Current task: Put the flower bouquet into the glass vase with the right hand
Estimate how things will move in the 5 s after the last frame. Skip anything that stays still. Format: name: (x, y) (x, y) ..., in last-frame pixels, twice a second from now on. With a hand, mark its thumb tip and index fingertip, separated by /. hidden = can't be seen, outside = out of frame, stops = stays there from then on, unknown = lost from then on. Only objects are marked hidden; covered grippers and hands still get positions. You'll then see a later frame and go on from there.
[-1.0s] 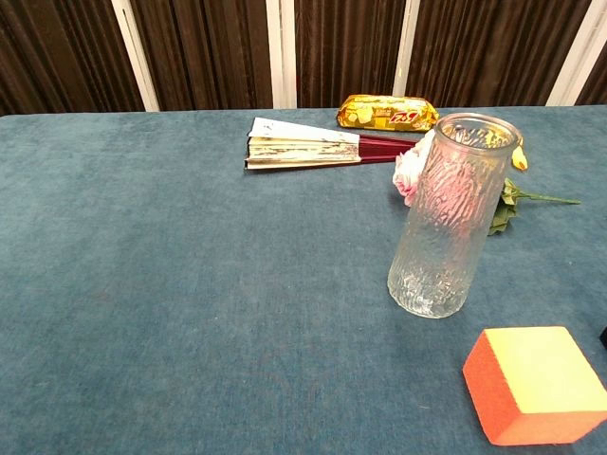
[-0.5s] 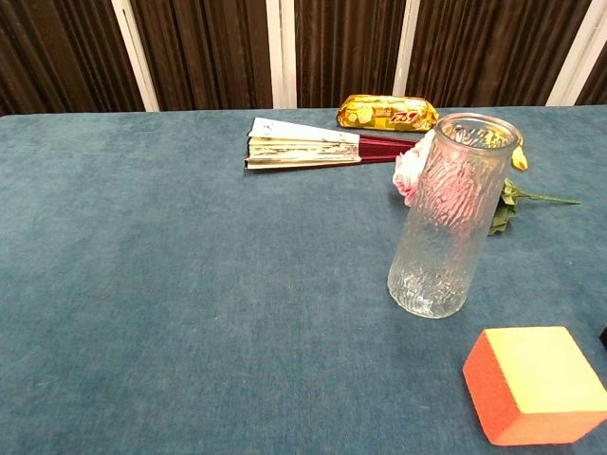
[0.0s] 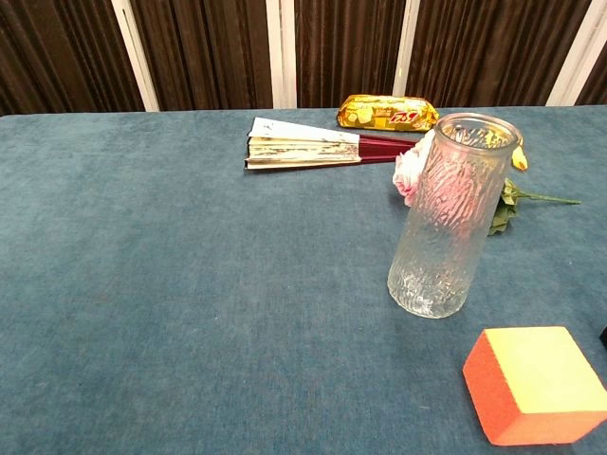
pink flower bouquet: (469, 185) (469, 185) (469, 185) (469, 185) (470, 185) (469, 183) (464, 167) (458, 64) (513, 19) (494, 19) (481, 24)
right robot hand: outside outside (555, 211)/(528, 125) (499, 215)/(474, 142) (465, 207)/(449, 157) (458, 197)/(450, 161) (455, 179)/(447, 140) (448, 77)/(453, 30) outside outside outside

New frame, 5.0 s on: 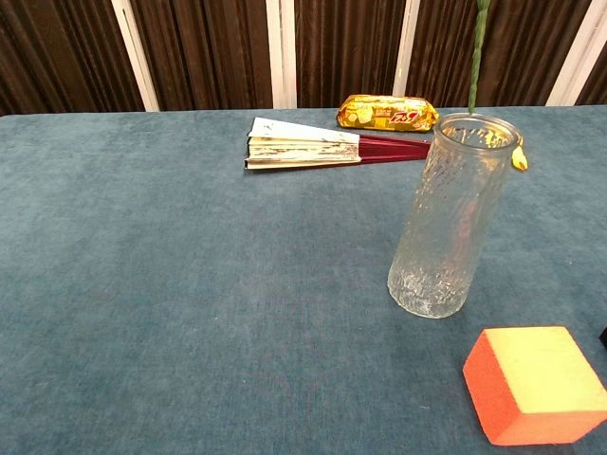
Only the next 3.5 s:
pink flower bouquet: (481, 24) (483, 24) (488, 42) (485, 66) (482, 76) stops
right robot hand: outside outside (493, 0)/(514, 5) (482, 7)/(503, 14) (522, 7)/(516, 20) (561, 13)/(547, 49) outside outside

